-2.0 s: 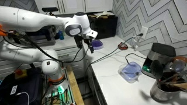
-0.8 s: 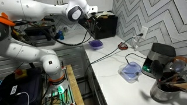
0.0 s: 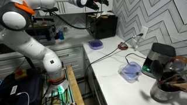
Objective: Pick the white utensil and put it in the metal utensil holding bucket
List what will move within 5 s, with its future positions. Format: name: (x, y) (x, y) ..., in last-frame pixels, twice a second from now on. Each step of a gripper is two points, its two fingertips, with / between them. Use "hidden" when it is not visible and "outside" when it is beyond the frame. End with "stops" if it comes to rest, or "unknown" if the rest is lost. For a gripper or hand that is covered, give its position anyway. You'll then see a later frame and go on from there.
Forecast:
white plastic ladle: (105, 14) (105, 14) (105, 14) (105, 14) (105, 14) (105, 14) (105, 14) (105, 11) (107, 4) (110, 1) (109, 2)
gripper: (108, 5)/(102, 3) (105, 5)/(98, 3) (101, 8)/(94, 6) (100, 13)/(94, 11) (101, 15)/(97, 12) (102, 15)/(98, 13) (102, 16)/(99, 14) (102, 13)/(101, 13) (106, 4)/(106, 4) (108, 3)/(107, 2) (106, 4)/(105, 4)

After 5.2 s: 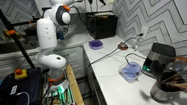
white plastic ladle: (109, 2) (114, 2) (114, 5) (110, 6) (117, 5) (122, 6) (135, 12) (153, 22) (176, 43) (178, 44) (180, 46)
gripper: (106, 4)/(106, 4) (113, 3)/(113, 2) (107, 10)/(108, 10) (105, 10)/(106, 10) (114, 8)/(115, 7) (118, 13)/(119, 13) (120, 14)/(121, 14) (142, 32)/(144, 32) (162, 51)/(164, 51) (173, 45)/(174, 44) (177, 52)/(177, 51)

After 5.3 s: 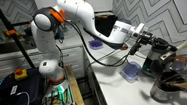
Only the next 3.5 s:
white plastic ladle: (182, 47) (181, 55) (180, 61) (179, 64) (179, 70) (179, 77) stops
gripper: (177, 50)/(176, 49) (175, 59)/(175, 59) (173, 67)/(173, 66) (173, 66)/(173, 65) (173, 71)/(173, 70) (174, 68)/(172, 64) (157, 45)/(152, 39) unknown

